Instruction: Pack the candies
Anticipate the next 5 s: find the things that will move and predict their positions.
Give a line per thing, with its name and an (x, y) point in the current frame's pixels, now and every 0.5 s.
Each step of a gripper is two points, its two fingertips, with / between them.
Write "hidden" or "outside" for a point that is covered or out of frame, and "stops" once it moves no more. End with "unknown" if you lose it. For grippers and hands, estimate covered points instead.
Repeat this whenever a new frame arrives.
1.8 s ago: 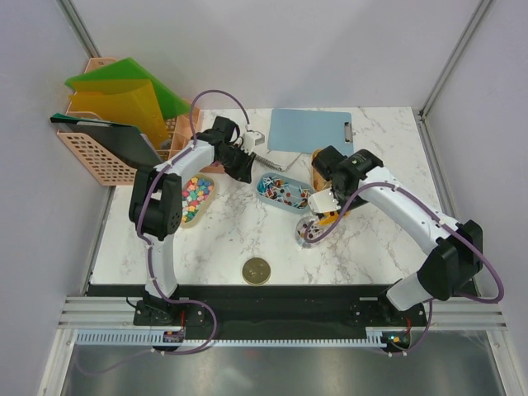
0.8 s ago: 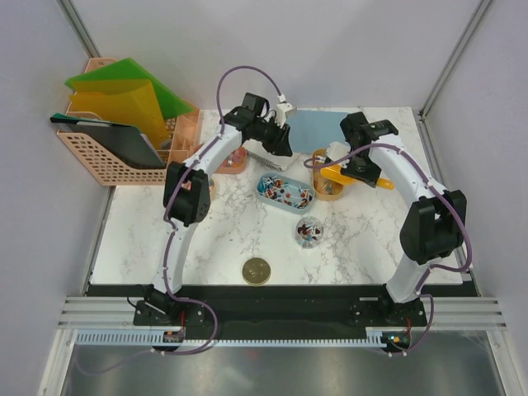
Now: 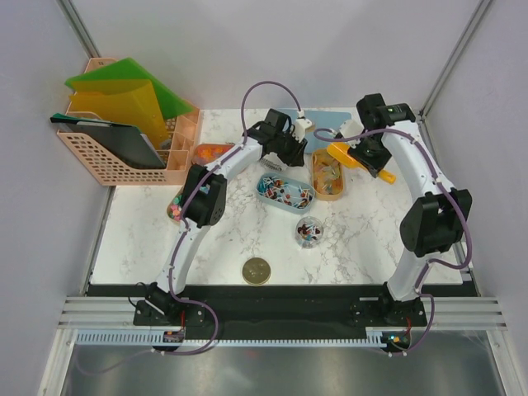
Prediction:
yellow plastic scoop: (353, 159) (351, 157) (348, 166) (339, 163) (340, 156) (342, 158) (353, 164) (358, 171) (360, 179) stops
robot's left gripper: (300, 161)/(304, 165) (301, 169)/(301, 169) (312, 147)/(312, 147) (322, 146)/(322, 146) (321, 148)/(321, 148) (323, 154)/(323, 154) (308, 151)/(308, 151) (305, 179)/(305, 179) (320, 181)/(320, 181) (323, 182)/(323, 182) (288, 163)/(288, 163)
robot's right gripper: (375, 175)/(379, 170) (367, 173)/(372, 169) (365, 182)/(369, 178) (354, 179)/(358, 174) (355, 164)/(360, 160) (352, 159)/(356, 155) (365, 166)/(370, 162) (368, 172)/(374, 168) (370, 180)/(375, 176) (371, 178)/(376, 174) (366, 181)/(371, 176)

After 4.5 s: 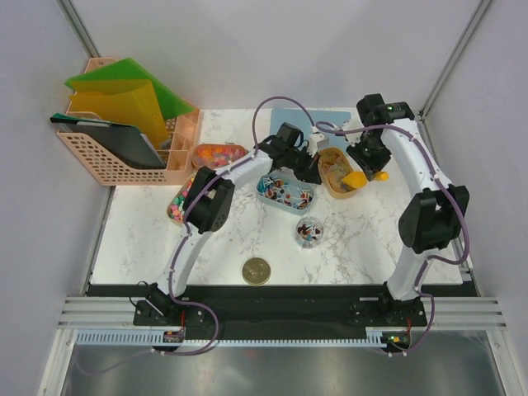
yellow plastic scoop: (361, 179) (358, 180) (349, 177) (345, 171) (341, 167) (335, 166) (340, 172) (345, 180) (342, 200) (334, 215) (329, 214)
tan tray of amber gummies: (337, 172) (337, 172) (335, 172) (335, 169) (333, 168) (326, 167) stops
robot's left gripper: (321, 182)/(321, 182) (286, 163)/(286, 163) (281, 172)/(281, 172) (279, 170)/(279, 170) (277, 173)/(277, 173) (275, 173)/(275, 173) (272, 174)/(272, 174) (256, 163)/(264, 169) (228, 153)/(249, 165) (217, 157)/(240, 169) (210, 150)/(235, 161)
robot's right gripper: (370, 178)/(375, 174) (367, 182)/(372, 177) (364, 186)/(368, 181) (357, 177)/(361, 173) (359, 176)/(363, 171) (353, 176)/(356, 172) (351, 184)/(355, 180) (374, 185)/(375, 178) (375, 193)/(373, 187) (376, 189)/(372, 183) (357, 198)/(352, 192)

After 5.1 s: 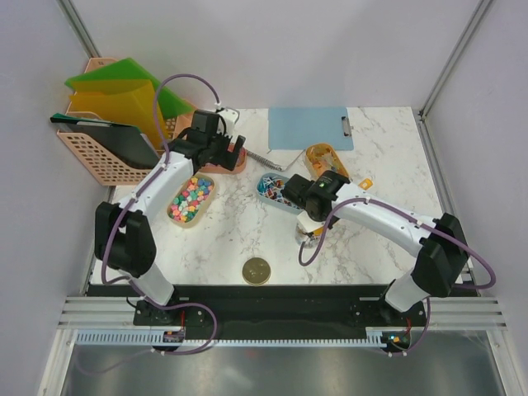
yellow plastic scoop: (328, 213) (304, 190) (291, 181) (289, 184) (291, 191) (292, 191) (295, 189) (297, 188) (300, 184) (315, 179) (318, 179)
robot's left gripper: (209, 150)/(234, 160) (253, 170)/(260, 174) (265, 176)/(269, 177) (267, 175)/(267, 175) (266, 193)/(266, 193) (267, 189)/(267, 189) (273, 190)/(273, 190) (275, 189)/(275, 189) (269, 186)/(269, 185) (222, 202)/(228, 206) (209, 200)/(216, 205)
robot's right gripper: (357, 197)/(352, 191) (349, 184)/(349, 177) (323, 186)/(323, 179) (319, 180)/(319, 173) (333, 209)/(339, 177) (326, 207)/(325, 181) (323, 206)/(321, 183) (321, 198)/(321, 183) (324, 188)/(324, 181) (339, 183)/(340, 177) (339, 183)/(341, 177)

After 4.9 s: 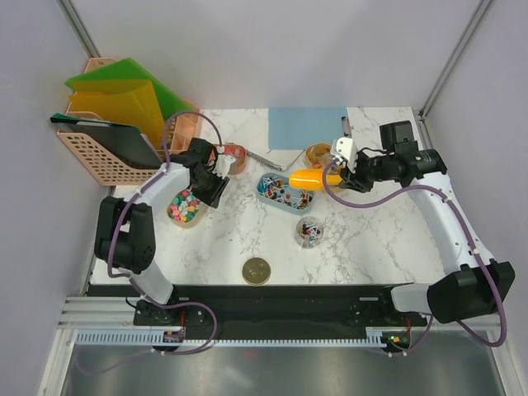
yellow plastic scoop: (318, 179) (318, 177) (321, 177) (326, 176) (333, 175) (340, 178) (350, 186) (344, 180) (336, 184) (329, 189) (329, 190)
beige tray of colourful star candies: (191, 200) (191, 200) (209, 204) (236, 211) (265, 216) (288, 208) (294, 206) stops
blue tray of lollipops: (285, 193) (285, 193) (285, 193) (288, 192) (290, 188) (289, 179) stops
robot's left gripper: (210, 201)/(217, 206) (203, 202)/(211, 208) (212, 207)/(212, 207) (248, 227)/(248, 227) (273, 230)/(273, 230) (296, 221)/(296, 221) (293, 208)/(294, 219) (265, 196)/(265, 196) (253, 222)/(253, 222) (264, 215)/(264, 215) (269, 215)/(269, 215)
robot's right gripper: (340, 184)/(341, 177) (339, 181)/(340, 174) (341, 181)/(342, 174) (348, 180)/(349, 174) (350, 179)/(352, 173) (358, 183)/(360, 176) (366, 191)/(367, 184) (364, 179)/(363, 172) (349, 182)/(348, 176) (339, 184)/(338, 178) (343, 187)/(342, 181)

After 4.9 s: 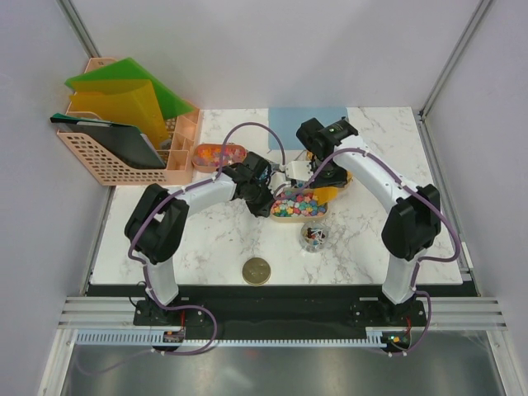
yellow plastic scoop: (329, 189) (329, 196) (322, 196) (314, 197) (311, 197) (310, 197) (305, 197) (304, 198) (298, 199) (297, 198) (303, 196)
beige tray of colourful star candies: (298, 205) (298, 205) (296, 205) (287, 205) stops
robot's left gripper: (269, 215)/(269, 215) (267, 219)/(267, 219) (264, 222)/(264, 222) (257, 207)/(257, 207) (256, 203)/(256, 203) (248, 205)/(248, 205) (254, 208)/(254, 208) (255, 209)/(255, 209) (256, 209)/(256, 209) (250, 203)/(253, 204) (246, 201)/(249, 203)
robot's right gripper: (341, 186)/(340, 180) (345, 195)/(344, 189) (340, 195)/(339, 189) (330, 198)/(330, 192) (327, 198)/(326, 193) (326, 198)/(325, 193) (321, 200)/(321, 194) (322, 203)/(322, 198) (318, 206)/(318, 201) (319, 204)/(320, 199) (323, 209)/(323, 203)

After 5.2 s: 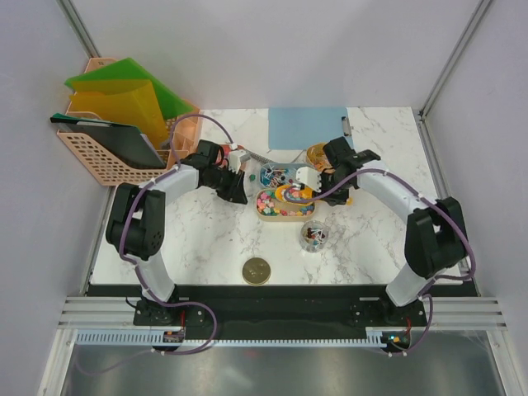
yellow plastic scoop: (306, 196) (332, 210) (343, 224) (341, 223) (337, 221) (326, 213) (301, 188) (292, 181) (290, 186) (290, 192) (290, 195)
robot's left gripper: (244, 200)/(247, 202) (224, 183)/(231, 187) (200, 166)/(222, 179) (191, 160)/(216, 171) (192, 158)/(217, 168) (207, 154)/(232, 163) (259, 175)/(267, 178) (264, 178)/(268, 179) (269, 183)/(269, 183) (267, 196)/(267, 196) (267, 196)/(267, 196)
robot's right gripper: (331, 203)/(331, 197) (363, 216)/(361, 209) (378, 219)/(376, 213) (378, 212)/(375, 205) (378, 203)/(374, 197) (371, 189)/(369, 183) (337, 189)/(337, 182) (324, 183)/(324, 175) (319, 189)/(319, 180) (316, 203)/(320, 173) (313, 206)/(314, 180)

